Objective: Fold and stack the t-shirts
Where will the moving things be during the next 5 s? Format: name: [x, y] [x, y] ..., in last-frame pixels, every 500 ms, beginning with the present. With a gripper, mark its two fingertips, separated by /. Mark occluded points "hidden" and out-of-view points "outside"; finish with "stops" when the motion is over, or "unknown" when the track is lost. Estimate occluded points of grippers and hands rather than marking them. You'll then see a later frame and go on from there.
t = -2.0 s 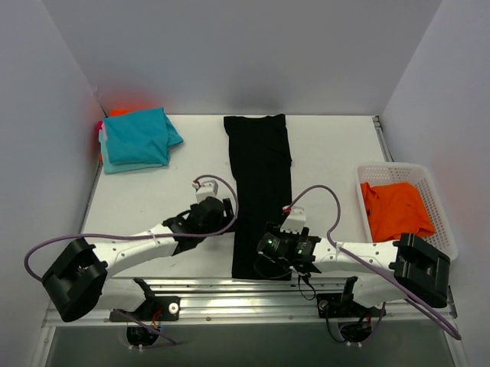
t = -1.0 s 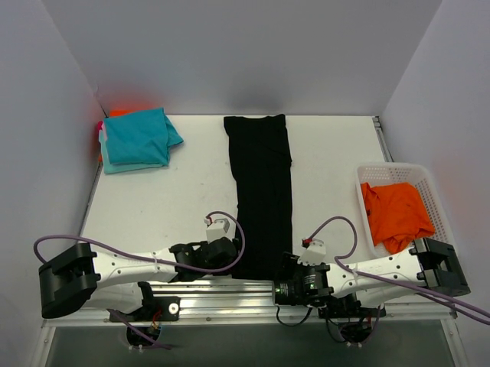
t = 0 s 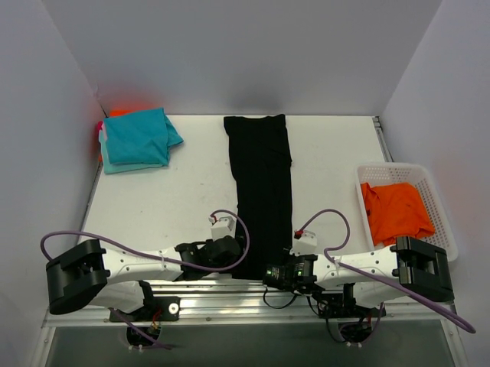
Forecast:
black t-shirt: [261, 195] [261, 195] [259, 191] [256, 184] [256, 174] [255, 175] [256, 174] [256, 174] [256, 174] [257, 178] [259, 185]
left gripper: [241, 239]/[241, 264] [241, 253]/[240, 260] [233, 246]/[232, 252] [225, 233]/[224, 239] [223, 202]/[221, 207] [231, 160]/[229, 172] [215, 130]/[225, 156] [206, 163]/[221, 187] [215, 186]/[226, 210] [220, 196]/[226, 212] [225, 212]/[224, 218]
right gripper: [285, 250]/[302, 257] [284, 254]/[290, 256] [281, 242]/[287, 244] [276, 224]/[281, 226] [261, 195]/[266, 198] [260, 158]/[272, 164] [273, 150]/[309, 164] [271, 186]/[308, 198] [266, 198]/[294, 208] [268, 203]/[284, 209] [269, 210]/[276, 212]

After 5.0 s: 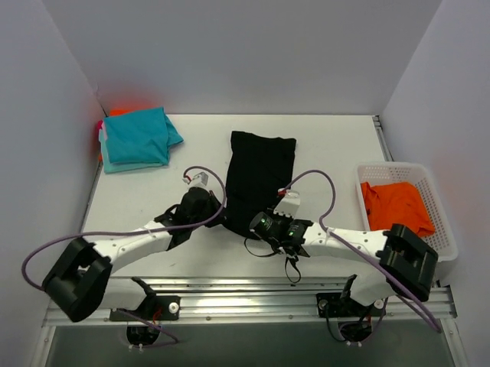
black t-shirt: [259, 185] [250, 186] [249, 180] [249, 175] [252, 159] [251, 158] [251, 158] [252, 158] [242, 158] [220, 153] [181, 137]
left gripper: [225, 213]/[224, 219] [219, 200]/[217, 206] [221, 181]/[218, 186] [229, 151]/[225, 158] [224, 116]/[222, 134] [203, 103]/[219, 127] [213, 118]/[226, 143] [227, 133]/[232, 148] [221, 143]/[218, 148] [203, 134]/[200, 139] [170, 117]/[167, 122]
right gripper: [269, 210]/[276, 213] [270, 198]/[276, 200] [270, 176]/[276, 179] [271, 149]/[283, 152] [290, 124]/[324, 135] [290, 131]/[329, 146] [294, 144]/[342, 155] [298, 157]/[348, 162] [301, 160]/[352, 165] [301, 160]/[352, 165] [295, 160]/[346, 163]

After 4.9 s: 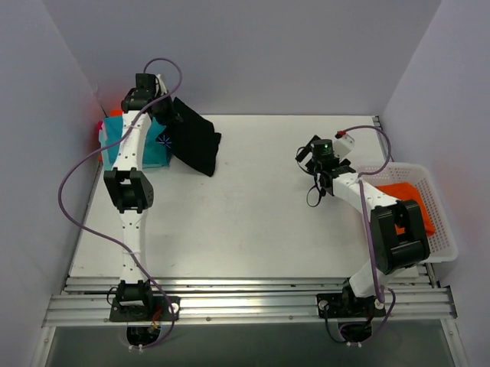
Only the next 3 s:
black t-shirt: [191, 138] [152, 132] [133, 126] [135, 132] stops
left gripper: [181, 118]/[178, 122] [137, 115]/[134, 119] [111, 109]/[108, 114] [110, 116]/[97, 136] [96, 120]/[89, 144] [132, 136]/[148, 162] [152, 156]/[169, 181]
right gripper: [298, 158]/[349, 163] [287, 164]/[337, 165] [277, 164]/[326, 164] [275, 166]/[324, 164] [274, 167]/[322, 164] [265, 170]/[314, 163] [253, 174]/[301, 163]

